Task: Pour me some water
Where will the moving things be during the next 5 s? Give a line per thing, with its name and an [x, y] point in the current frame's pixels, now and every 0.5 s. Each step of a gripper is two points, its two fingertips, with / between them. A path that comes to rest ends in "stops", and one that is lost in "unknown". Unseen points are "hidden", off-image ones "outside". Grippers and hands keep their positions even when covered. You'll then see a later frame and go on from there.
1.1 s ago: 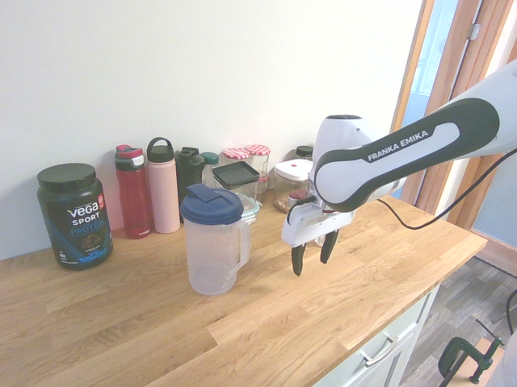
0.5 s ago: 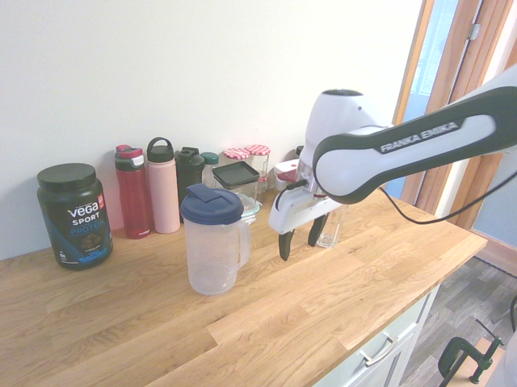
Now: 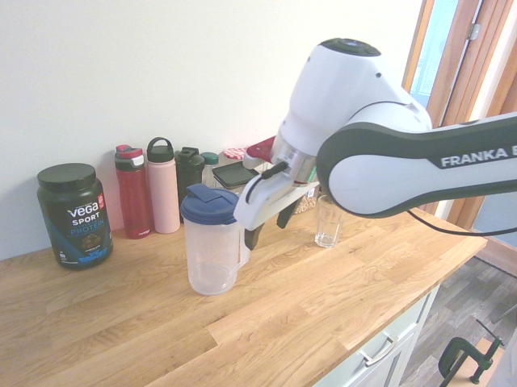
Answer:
clear pitcher with blue lid: [213, 241] [213, 241] [213, 239] [212, 237] [210, 231] [255, 228] [328, 224] [389, 212] [412, 202] [406, 197] [399, 193]
robot gripper: [250, 250]/[281, 228] [221, 253]/[252, 234] [222, 252]/[247, 237] [224, 250]/[237, 241] [230, 244]/[237, 239] [279, 242]/[285, 237] [354, 237]/[360, 233] [418, 221]/[420, 218] [440, 206]/[440, 202] [429, 194]/[429, 190] [418, 182]/[418, 177]

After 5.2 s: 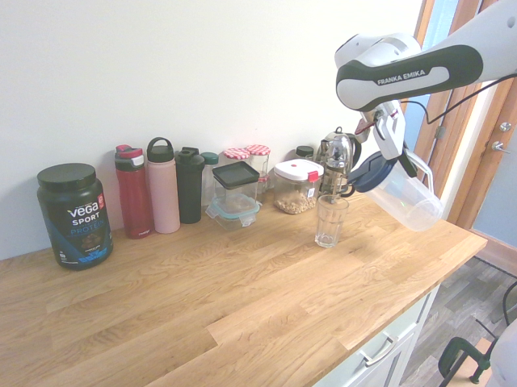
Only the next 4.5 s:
clear pitcher with blue lid: [397, 191] [389, 191] [390, 188] [385, 196] [319, 210] [258, 220] [238, 236] [232, 241] [230, 242] [228, 243]
robot gripper: [414, 177]/[414, 173] [403, 177]/[405, 172] [410, 175]/[412, 171] [415, 188]/[414, 183] [349, 210]/[350, 206] [280, 227]/[286, 225] [252, 248]/[261, 246] [256, 257]/[271, 252] [269, 261]/[291, 253] [282, 266]/[311, 253]

